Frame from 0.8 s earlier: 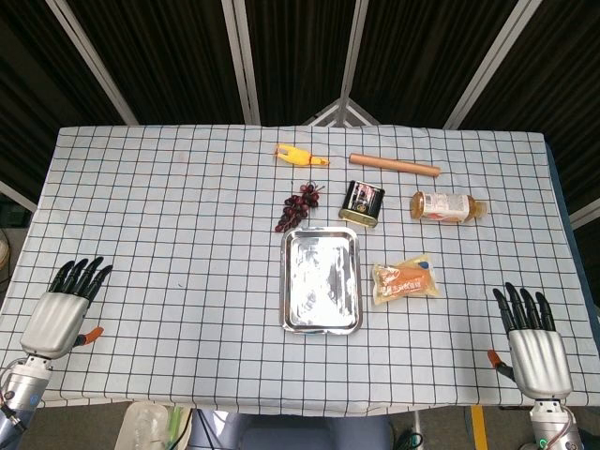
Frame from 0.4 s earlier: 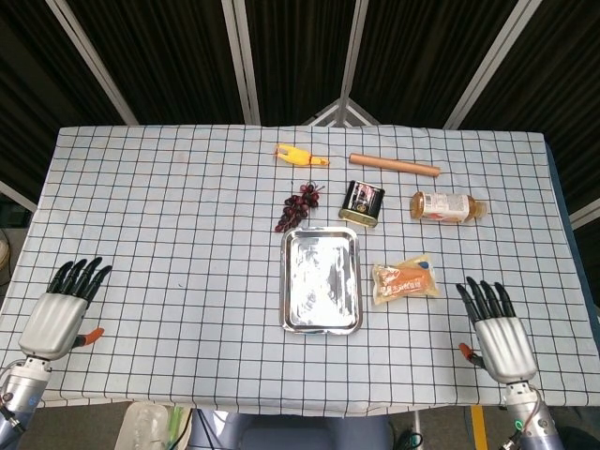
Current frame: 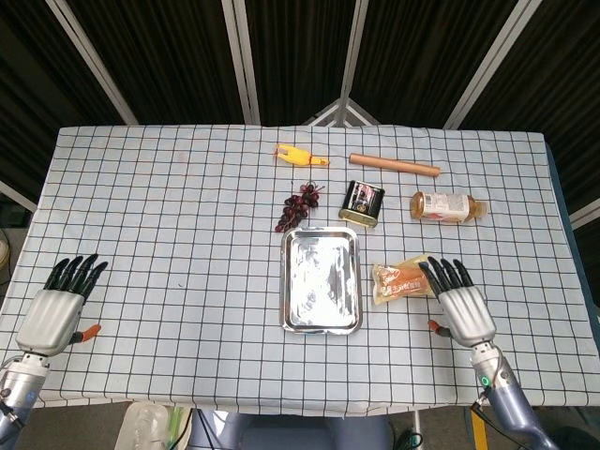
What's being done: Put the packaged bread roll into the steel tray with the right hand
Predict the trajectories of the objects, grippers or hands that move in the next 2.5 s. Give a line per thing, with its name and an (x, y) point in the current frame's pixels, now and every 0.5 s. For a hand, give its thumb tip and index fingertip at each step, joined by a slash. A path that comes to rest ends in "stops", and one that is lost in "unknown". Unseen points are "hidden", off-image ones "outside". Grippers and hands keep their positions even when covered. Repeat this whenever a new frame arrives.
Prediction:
packaged bread roll: (405, 279) (405, 279) (400, 279) (371, 274) (334, 271) (321, 273)
right hand: (429, 322)/(420, 263) (409, 303)/(400, 253) (399, 295)/(391, 259) (374, 288)/(366, 258) (336, 285)/(326, 250) (331, 290)/(320, 245)

